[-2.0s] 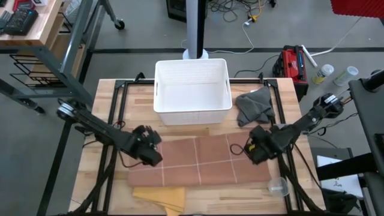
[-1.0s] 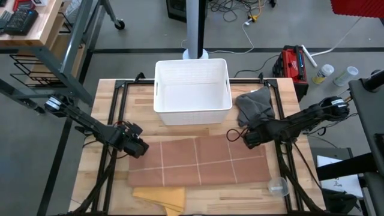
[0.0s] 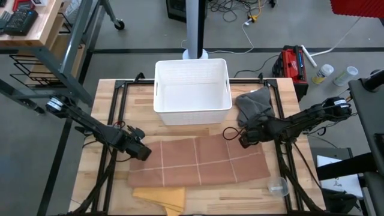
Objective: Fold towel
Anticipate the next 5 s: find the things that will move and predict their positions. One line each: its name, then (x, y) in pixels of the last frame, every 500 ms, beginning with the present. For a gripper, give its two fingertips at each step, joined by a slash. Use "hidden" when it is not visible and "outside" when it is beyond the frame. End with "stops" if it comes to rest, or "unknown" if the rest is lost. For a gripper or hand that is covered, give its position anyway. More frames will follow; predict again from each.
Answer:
pink checked towel: (198, 160) (195, 161) (195, 161) (195, 161) (196, 165) (198, 169) (199, 179) (197, 169) stops
left gripper: (134, 148)/(132, 146) (130, 149)/(128, 148) (134, 147)/(132, 146) (136, 146)/(134, 145) (129, 154)/(126, 154) (119, 175)/(117, 175) (118, 186)/(116, 186) (125, 170)/(123, 170) (131, 154)/(128, 154) stops
right gripper: (249, 135)/(250, 132) (247, 136)/(248, 134) (245, 138)/(246, 135) (243, 141)/(244, 139) (246, 159)/(247, 157) (263, 182)/(264, 180) (268, 188)/(269, 185) (260, 171)/(261, 169) (252, 155)/(254, 153) (249, 150)/(251, 148) (244, 149)/(248, 144)

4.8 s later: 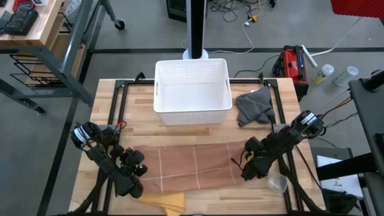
pink checked towel: (196, 167) (196, 167) (196, 167) (196, 167) (194, 167) (184, 168) (180, 169) stops
yellow cloth: (164, 200) (164, 200) (164, 200) (164, 200) (163, 201) (157, 204) stops
left gripper: (133, 153)/(130, 152) (135, 155)/(128, 151) (146, 159)/(136, 150) (181, 160)/(170, 149) (175, 156)/(168, 146) (169, 157)/(160, 146) (177, 159)/(169, 147) (182, 157)/(175, 146) (183, 156)/(177, 146) (188, 158)/(182, 147) (191, 160)/(186, 149)
right gripper: (248, 147)/(250, 145) (238, 152)/(245, 142) (232, 151)/(239, 142) (240, 152)/(246, 142) (250, 157)/(254, 146) (245, 163)/(250, 152) (242, 166)/(246, 156) (244, 170)/(247, 164) (244, 169)/(245, 166) (239, 165)/(241, 162) (240, 160)/(243, 153)

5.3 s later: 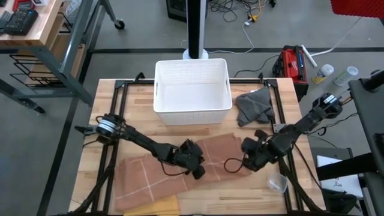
left gripper: (194, 162)/(190, 151) (191, 165)/(188, 153) (190, 166)/(187, 154) (190, 166)/(187, 154) (191, 166)/(187, 154) (189, 165)/(184, 154) (161, 162)/(152, 153) (144, 162)/(134, 155) (143, 163)/(133, 156) (142, 164)/(134, 158) (139, 161)/(136, 160)
right gripper: (243, 154)/(247, 142) (238, 154)/(242, 142) (231, 145)/(234, 135) (228, 143)/(231, 133) (229, 142)/(231, 134) (228, 140)/(230, 134) (227, 141)/(229, 134) (226, 141)/(228, 133) (227, 140)/(229, 133) (226, 134)/(227, 130) (223, 134)/(223, 131)

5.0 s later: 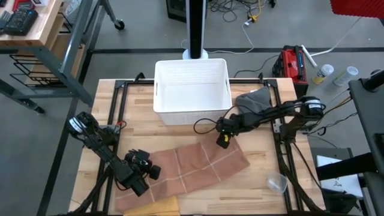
pink checked towel: (181, 170) (181, 171) (185, 172) (187, 173) (187, 173) (187, 173) (187, 173) (190, 175) (194, 182) (192, 177) (191, 175)
left gripper: (139, 161)/(136, 160) (142, 158)/(139, 156) (131, 161)/(129, 160) (121, 164)/(118, 163) (117, 166)/(115, 166) (118, 166)/(116, 165) (120, 167)/(117, 166) (118, 180)/(115, 180) (118, 198)/(116, 197) (117, 186)/(114, 186) (120, 177)/(118, 176)
right gripper: (223, 134)/(223, 131) (228, 137)/(229, 134) (246, 169)/(247, 167) (251, 171)/(251, 169) (251, 172)/(252, 169) (251, 172)/(252, 169) (251, 172)/(252, 169) (258, 177)/(259, 175) (267, 182)/(268, 180) (263, 173)/(264, 171) (256, 165)/(258, 162)

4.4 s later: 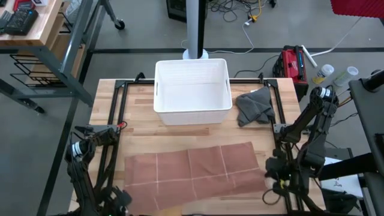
pink checked towel: (192, 177) (191, 175) (190, 174) (189, 173) (189, 172) (189, 172) (189, 172) (189, 172) (189, 172) (188, 171) (185, 167)
left gripper: (116, 188)/(113, 188) (119, 179)/(117, 178) (123, 169)/(120, 168) (125, 164)/(122, 163) (128, 164)/(124, 162) (143, 169)/(137, 166) (158, 175)/(149, 170) (184, 164)/(176, 159) (194, 156)/(186, 149) (186, 158)/(180, 149) (181, 156)/(174, 146)
right gripper: (265, 175)/(266, 173) (258, 166)/(259, 164) (251, 158)/(252, 155) (246, 152)/(248, 149) (243, 149)/(245, 145) (240, 147)/(242, 142) (236, 146)/(239, 138) (234, 145)/(236, 138) (234, 146)/(236, 140) (240, 153)/(244, 143) (246, 149)/(250, 138)

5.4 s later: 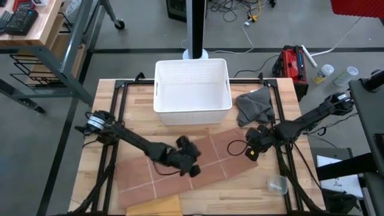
yellow cloth: (158, 205) (159, 205) (159, 205) (159, 205) (159, 205) (159, 204) (161, 204) (162, 203) (168, 201) stops
left gripper: (193, 157)/(187, 148) (206, 154)/(204, 145) (206, 154)/(204, 145) (206, 154)/(204, 145) (206, 155)/(204, 145) (203, 156)/(200, 147) (196, 158)/(192, 149) (189, 160)/(183, 151) (196, 155)/(189, 146) (192, 155)/(186, 145) (166, 162)/(157, 154)
right gripper: (249, 146)/(252, 136) (250, 148)/(252, 138) (248, 147)/(250, 138) (245, 147)/(247, 139) (240, 146)/(241, 141) (233, 146)/(234, 144) (227, 150)/(228, 148) (221, 153)/(223, 152) (217, 156)/(218, 154) (216, 156)/(217, 154) (212, 158)/(213, 157)

